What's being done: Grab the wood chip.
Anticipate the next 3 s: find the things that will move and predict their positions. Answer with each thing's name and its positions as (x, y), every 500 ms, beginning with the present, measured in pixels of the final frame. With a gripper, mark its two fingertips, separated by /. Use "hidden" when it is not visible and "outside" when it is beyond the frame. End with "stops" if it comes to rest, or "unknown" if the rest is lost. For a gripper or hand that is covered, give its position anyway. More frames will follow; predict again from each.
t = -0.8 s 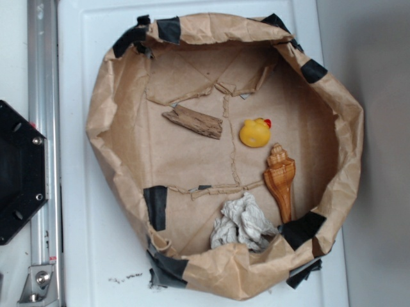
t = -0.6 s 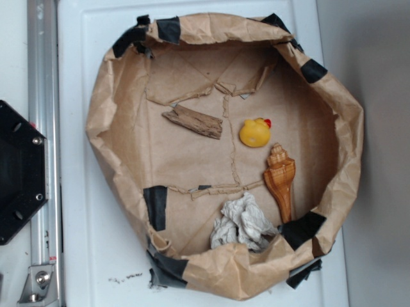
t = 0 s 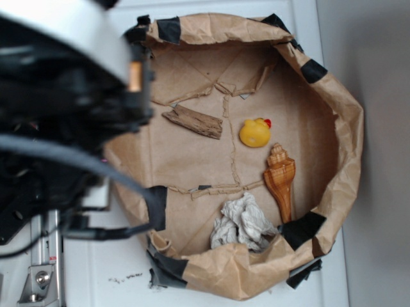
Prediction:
black robot gripper: (96, 169)/(109, 112) (168, 139)/(181, 96) (186, 137)/(198, 100) (190, 135)/(198, 112) (204, 125)/(210, 107) (218, 116)/(225, 99) (223, 114)/(229, 97)

